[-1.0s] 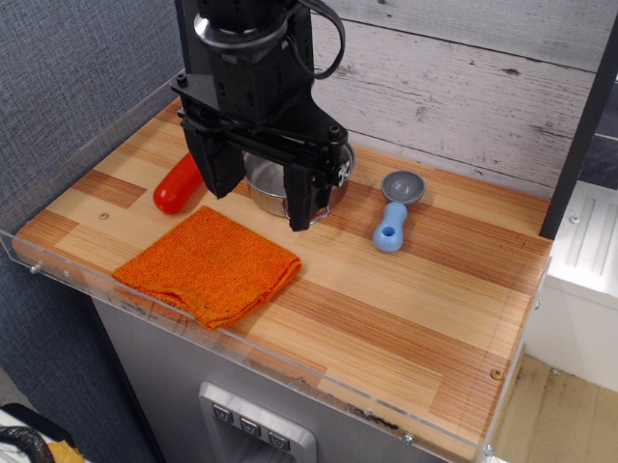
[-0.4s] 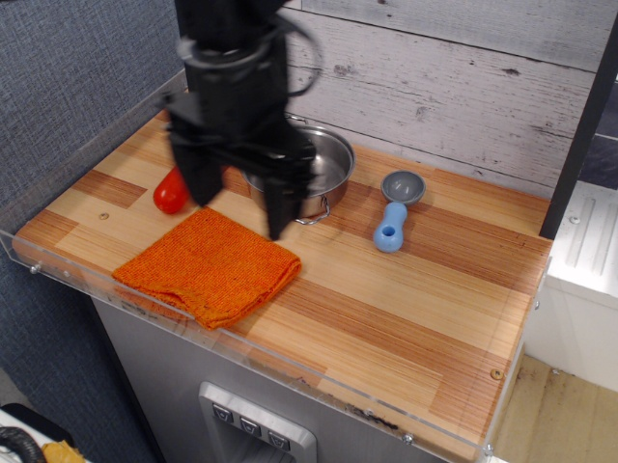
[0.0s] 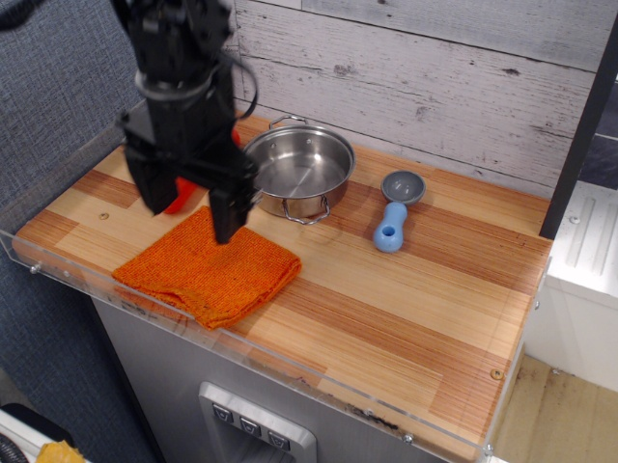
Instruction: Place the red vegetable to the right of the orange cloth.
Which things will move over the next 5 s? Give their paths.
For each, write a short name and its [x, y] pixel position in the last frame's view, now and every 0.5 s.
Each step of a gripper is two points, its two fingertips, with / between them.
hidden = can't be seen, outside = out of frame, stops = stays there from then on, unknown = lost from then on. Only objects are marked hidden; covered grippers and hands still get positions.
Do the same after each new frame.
red toy sausage: [198, 168] [198, 168] [198, 168] [196, 166] [185, 157] [193, 140] [250, 134] [355, 187] [491, 281] [437, 286] [389, 301]
black robot gripper: [156, 212]/[223, 242] [133, 208]/[196, 230] [124, 184]/[185, 200] [119, 193]/[174, 206] [127, 198]/[160, 205] [128, 184]/[166, 192] [170, 188]/[218, 200] [277, 262]/[329, 278] [427, 381]/[480, 403] [375, 371]/[428, 388] [331, 369]/[382, 383]

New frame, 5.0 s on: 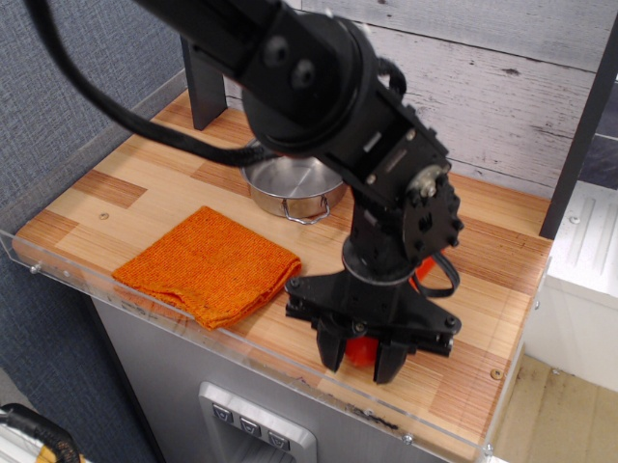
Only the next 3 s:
black robot gripper: [331, 369]/[382, 383] [319, 348]/[390, 364] [294, 264]/[384, 287] [257, 218]/[338, 242] [242, 206]/[318, 232] [231, 202]/[305, 231] [225, 200]/[297, 230]

